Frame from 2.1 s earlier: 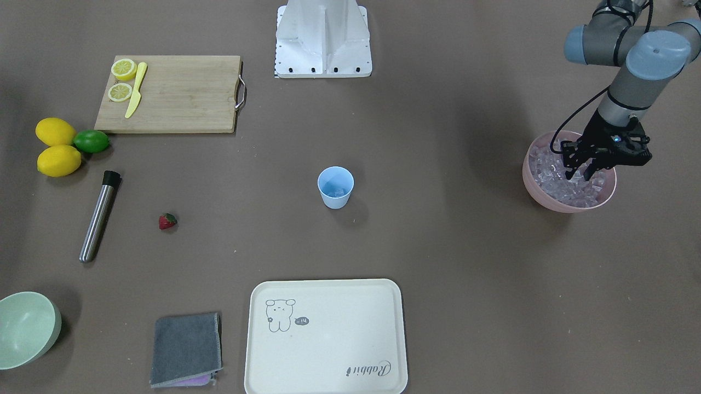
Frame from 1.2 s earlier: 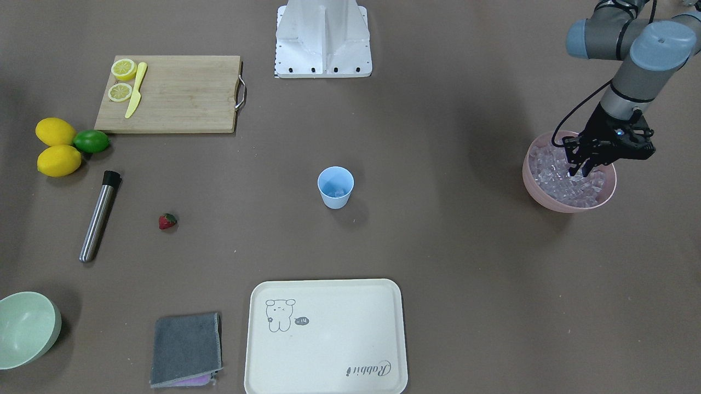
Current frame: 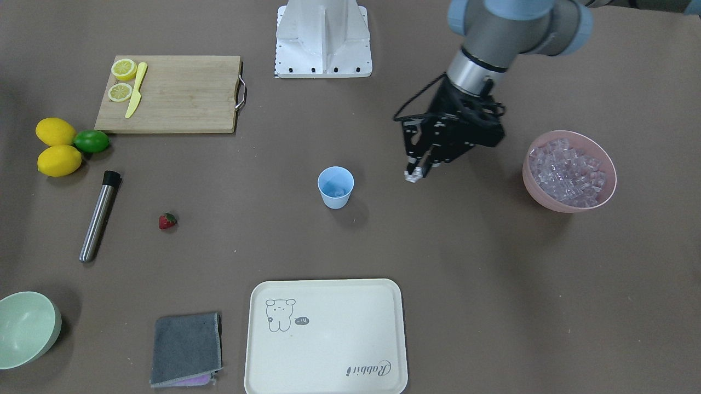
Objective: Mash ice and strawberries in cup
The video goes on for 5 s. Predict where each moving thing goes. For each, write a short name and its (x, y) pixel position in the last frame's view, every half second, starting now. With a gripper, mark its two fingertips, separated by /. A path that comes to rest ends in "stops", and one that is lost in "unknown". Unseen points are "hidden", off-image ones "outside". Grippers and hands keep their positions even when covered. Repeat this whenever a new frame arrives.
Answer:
clear ice cube: (413, 175) (376, 171) (342, 167) (341, 176) (340, 184) (340, 190) stops
robot's left gripper: (420, 174)/(409, 172) (352, 167)/(342, 165) (347, 168)/(337, 166) (348, 179)/(328, 177) (375, 189)/(335, 183) (515, 212)/(466, 201) outside/(649, 193) outside outside stops
robot's right gripper: outside outside outside outside outside outside outside (94, 186)/(46, 204) (140, 210)/(95, 228) (162, 224)/(122, 241) (177, 217)/(138, 234)

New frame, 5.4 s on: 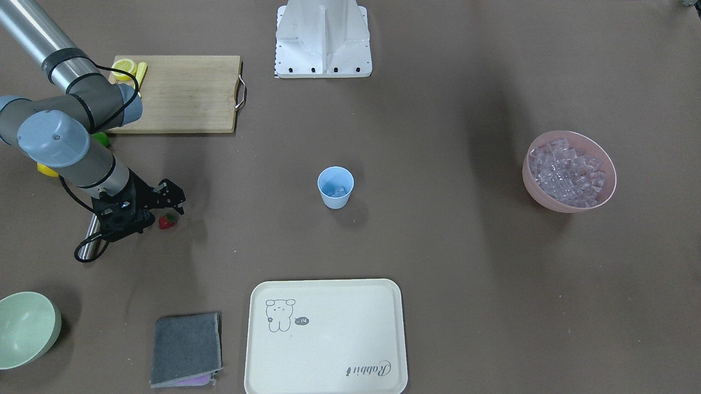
red strawberry: (168, 221) (174, 220) (181, 219) (208, 212) (295, 190) (329, 176) (339, 178) (340, 185) stops
robot's right gripper: (183, 213)/(146, 230) (182, 215)/(154, 228) (176, 219)/(161, 226) (216, 210)/(201, 218) (311, 185)/(296, 192) (346, 170)/(331, 177) (346, 180)/(331, 186) (351, 175)/(331, 184) (343, 173)/(303, 187) (221, 199)/(174, 203) (97, 208)/(49, 207)

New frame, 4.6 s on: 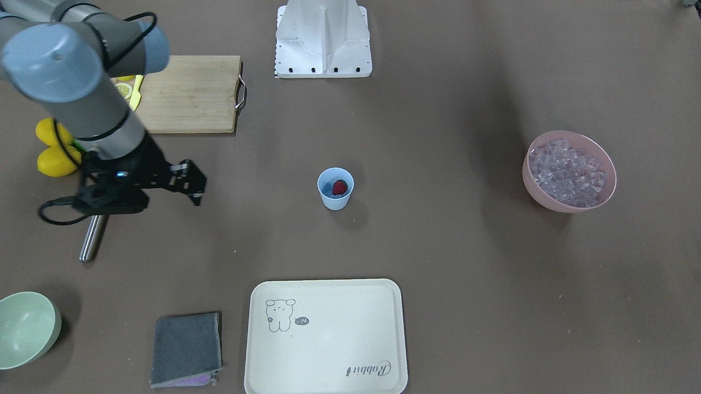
robot's right gripper: (199, 203)/(151, 205) (90, 207)/(42, 205) (87, 219)/(42, 215) (119, 234)/(76, 235) (115, 233)/(73, 233) (113, 235)/(70, 236) (113, 236)/(71, 236) (114, 235)/(72, 235) (111, 237)/(82, 238) (106, 239)/(92, 239) (104, 243)/(92, 243)

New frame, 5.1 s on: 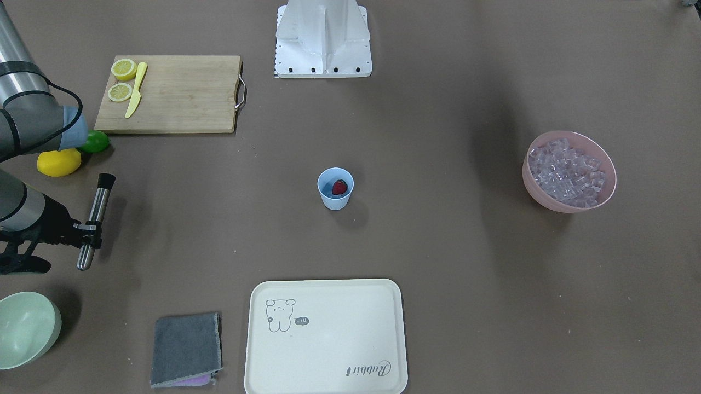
steel muddler with black tip: (95, 221) (97, 225) (100, 228) (123, 231) (162, 227) (193, 213) (223, 198) (284, 159) (325, 135) (347, 128) (351, 142)
robot's right gripper: (102, 245)/(89, 245) (88, 252)/(74, 253) (103, 251)/(88, 255) (132, 253)/(117, 261) (187, 239)/(174, 250) (222, 220)/(211, 232) (241, 200)/(231, 214) (309, 155)/(301, 169) (336, 121)/(330, 134) (360, 115)/(354, 129) (364, 137)/(355, 150)

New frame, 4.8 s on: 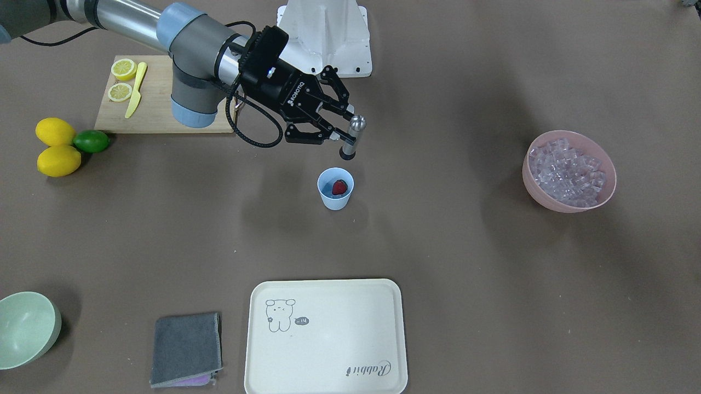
steel muddler with black tip: (353, 138) (347, 152) (342, 165) (342, 170) (343, 168) (342, 170) (343, 166) (346, 159) (346, 157) (343, 166) (341, 175)
robot's right gripper: (367, 128)/(359, 142) (355, 153)/(346, 166) (350, 167)/(342, 179) (357, 160)/(349, 172) (358, 159)/(350, 170) (357, 162)/(349, 173) (354, 168)/(346, 179) (358, 160)/(349, 172) (362, 149)/(352, 161) (358, 159)/(349, 171) (357, 170)/(348, 181)

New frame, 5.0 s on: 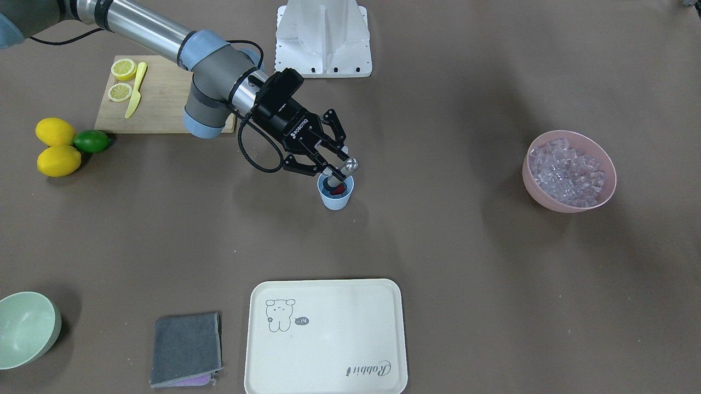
steel muddler with black tip: (341, 175) (339, 180) (340, 180) (338, 177) (300, 190) (154, 225) (63, 213) (62, 212) (65, 213) (78, 218) (91, 223)
robot's right gripper: (357, 170)/(348, 181) (353, 178)/(344, 188) (355, 179)/(346, 190) (366, 163)/(355, 176) (333, 185)/(319, 197) (147, 253)/(128, 261) (62, 240)/(45, 241) (69, 238)/(54, 237) (74, 236)/(60, 236) (89, 243)/(76, 243) (93, 245)/(77, 245)

